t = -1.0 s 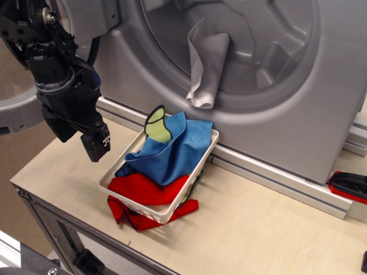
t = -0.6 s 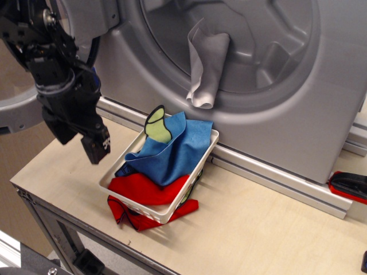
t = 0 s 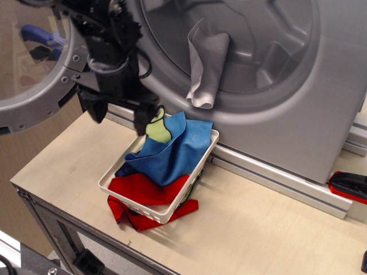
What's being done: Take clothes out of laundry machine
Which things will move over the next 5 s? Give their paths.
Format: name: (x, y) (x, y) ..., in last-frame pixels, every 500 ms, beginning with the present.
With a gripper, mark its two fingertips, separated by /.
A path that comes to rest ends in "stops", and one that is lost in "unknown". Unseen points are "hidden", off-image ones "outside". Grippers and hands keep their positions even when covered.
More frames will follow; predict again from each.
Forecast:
gray cloth: (206, 64) (206, 64) (206, 64) (206, 64) (207, 68) (208, 71) (205, 71) (189, 83) (170, 150) (164, 157) (158, 164)
blue cloth: (173, 150) (173, 150) (173, 150) (173, 150) (173, 150) (173, 150) (173, 150) (173, 150) (173, 151) (169, 148) (166, 146)
black robot gripper: (98, 121)/(141, 134) (132, 93)/(174, 107) (167, 64)/(207, 79) (184, 58)/(223, 73) (185, 67)/(221, 83) (191, 74)/(213, 86) (194, 77)/(206, 84) (183, 88)/(193, 94) (167, 150)/(177, 155) (160, 162)/(171, 168) (153, 173)/(165, 180)

